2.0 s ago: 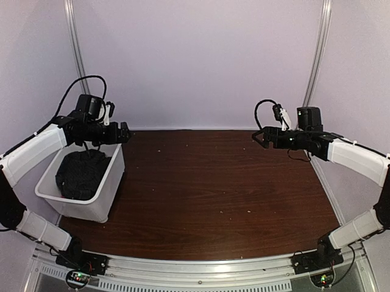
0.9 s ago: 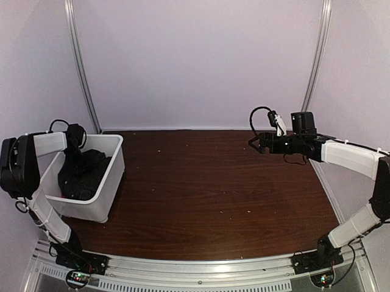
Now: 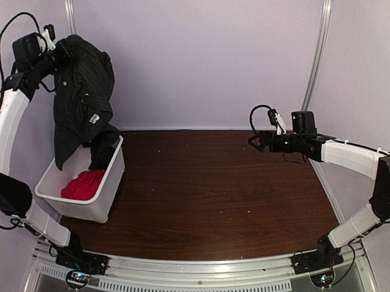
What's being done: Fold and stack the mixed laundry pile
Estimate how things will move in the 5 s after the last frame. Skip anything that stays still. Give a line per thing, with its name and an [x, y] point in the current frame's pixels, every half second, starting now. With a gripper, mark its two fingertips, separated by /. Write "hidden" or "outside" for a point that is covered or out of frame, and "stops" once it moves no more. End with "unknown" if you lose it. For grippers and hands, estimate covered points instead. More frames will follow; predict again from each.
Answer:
dark pinstriped shirt: [84, 99] [160, 78] [211, 159] [215, 165] [218, 170] [224, 174] [236, 178] [243, 180] [229, 177] [194, 169] [182, 155]
robot's left gripper: [81, 47]/[81, 47] [168, 9]/[169, 8] [207, 93]/[222, 90] [151, 154]/[173, 161] [158, 182]/[170, 187] [220, 174]/[220, 174] [169, 156]/[184, 157] [175, 186]/[193, 192] [174, 184]/[174, 184] [153, 105]/[153, 105] [180, 54]/[180, 54]
robot's right gripper: [248, 141]/[263, 142] [251, 139]/[266, 140] [260, 139]/[275, 140] [248, 152]/[263, 152] [247, 152]/[262, 151] [259, 145]/[275, 146] [244, 162]/[261, 157] [244, 178]/[259, 172] [248, 158]/[248, 158] [236, 137]/[248, 132] [212, 151]/[225, 144]

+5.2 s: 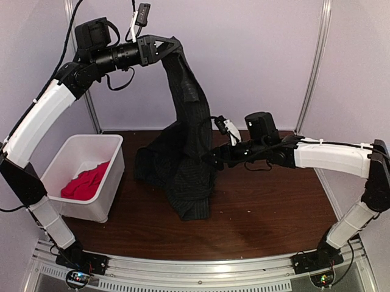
dark pinstriped shirt: [181, 150] [179, 149] [178, 148] [202, 148] [228, 159] [230, 159] [231, 159] [232, 159] [229, 153] [214, 134] [213, 114]
robot's left gripper: [180, 45]/[180, 45] [172, 40]/[173, 40] [172, 41]/[172, 41] [198, 95]/[199, 97] [177, 163]/[188, 179] [190, 181]/[197, 196] [192, 179]/[199, 196] [193, 182]/[198, 196] [177, 157]/[177, 157] [147, 104]/[147, 105] [128, 43]/[128, 43]
robot's right gripper: [203, 158]/[217, 151] [189, 174]/[202, 162] [195, 146]/[196, 146] [239, 90]/[239, 90] [237, 96]/[237, 96] [239, 96]/[239, 96] [243, 94]/[243, 94] [246, 94]/[246, 94] [257, 92]/[257, 92] [274, 84]/[274, 84] [293, 44]/[293, 44]

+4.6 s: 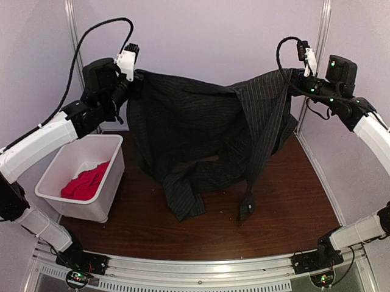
dark pinstriped shirt: [210, 130] [214, 108] [227, 104] [229, 142] [206, 178] [210, 175] [210, 177] [210, 177] [211, 176] [211, 173] [211, 172]
robot's left gripper: [138, 74]/[138, 74] [126, 38]/[126, 38] [109, 8]/[109, 8] [130, 41]/[131, 41] [156, 138]/[156, 138] [146, 125]/[159, 129] [144, 145]/[157, 148] [148, 150]/[161, 153] stops
robot's right gripper: [279, 72]/[279, 72] [297, 43]/[297, 43] [355, 8]/[355, 8] [312, 59]/[312, 59] [263, 136]/[263, 136] [259, 127]/[277, 126] [269, 147]/[280, 150] [259, 169]/[266, 172] [255, 182]/[263, 186] [250, 169]/[250, 169] [237, 94]/[237, 94]

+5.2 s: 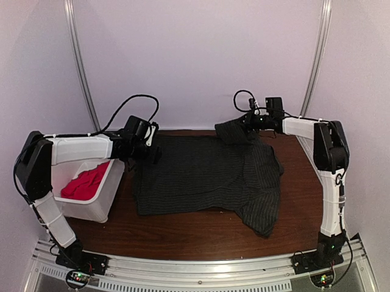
dark pinstriped shirt: [210, 175] [210, 176] [210, 176] [210, 173] [210, 170] [210, 168] [209, 165] [208, 158] stops
robot's left gripper: [148, 152]/[161, 156] [156, 159]/[169, 163] [155, 178]/[167, 183] [157, 166]/[168, 169] [158, 154]/[172, 158] [158, 162]/[171, 167] [155, 166]/[169, 171] [154, 164]/[167, 169] [154, 165]/[168, 170] [154, 166]/[168, 171] [150, 163]/[165, 168]
robot's right gripper: [236, 121]/[236, 121] [239, 137]/[249, 143] [251, 171]/[260, 175] [254, 156]/[263, 161] [255, 172]/[266, 177] [255, 215]/[271, 219] [260, 200]/[260, 200] [258, 136]/[258, 136] [259, 159]/[270, 163] [246, 188]/[257, 193] [251, 157]/[251, 157]

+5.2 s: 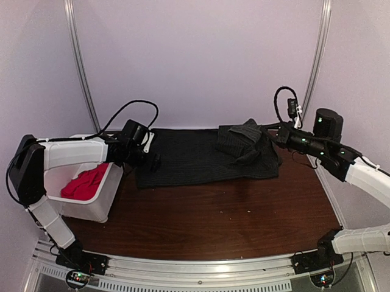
dark pinstriped shirt: [207, 155] [210, 156] [213, 160] [213, 164] [212, 165] [211, 167] [211, 167] [211, 166] [210, 166] [211, 170] [212, 173]
robot's left gripper: [145, 160]/[161, 165] [141, 159]/[156, 164] [139, 167]/[153, 171] [156, 158]/[170, 163] [147, 198]/[156, 203] [159, 174]/[171, 179] [196, 181]/[201, 190] [204, 181]/[201, 188] [214, 164]/[214, 164] [227, 233]/[227, 234] [219, 223]/[218, 224]
robot's right gripper: [261, 129]/[261, 129] [302, 127]/[302, 127] [289, 152]/[289, 152] [291, 156]/[291, 156] [284, 156]/[284, 156] [248, 166]/[248, 166] [228, 172]/[228, 172] [225, 169]/[225, 169] [234, 173]/[242, 168] [282, 151]/[294, 151] [257, 183]/[267, 175]

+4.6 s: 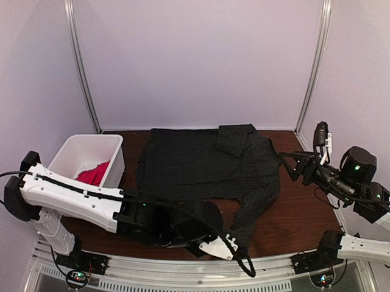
dark pinstriped shirt: [211, 172] [212, 173] [212, 175] [212, 175] [212, 174] [212, 171] [212, 165] [211, 166] [211, 169] [211, 181] [211, 189]
robot's left gripper: [220, 230]/[220, 231] [219, 223]/[218, 224] [203, 191]/[203, 202] [171, 171]/[179, 184] [163, 169]/[173, 179] [156, 178]/[167, 186] [146, 184]/[158, 189] [168, 176]/[179, 180] [172, 182]/[182, 186] [168, 194]/[175, 197] [210, 162]/[221, 167]
robot's right gripper: [278, 155]/[290, 154] [255, 186]/[264, 178] [241, 222]/[246, 214] [234, 248]/[241, 243] [228, 247]/[233, 244] [231, 181]/[231, 181] [262, 116]/[262, 116] [271, 143]/[271, 143] [264, 172]/[264, 172] [269, 189]/[269, 189] [272, 186]/[272, 186]

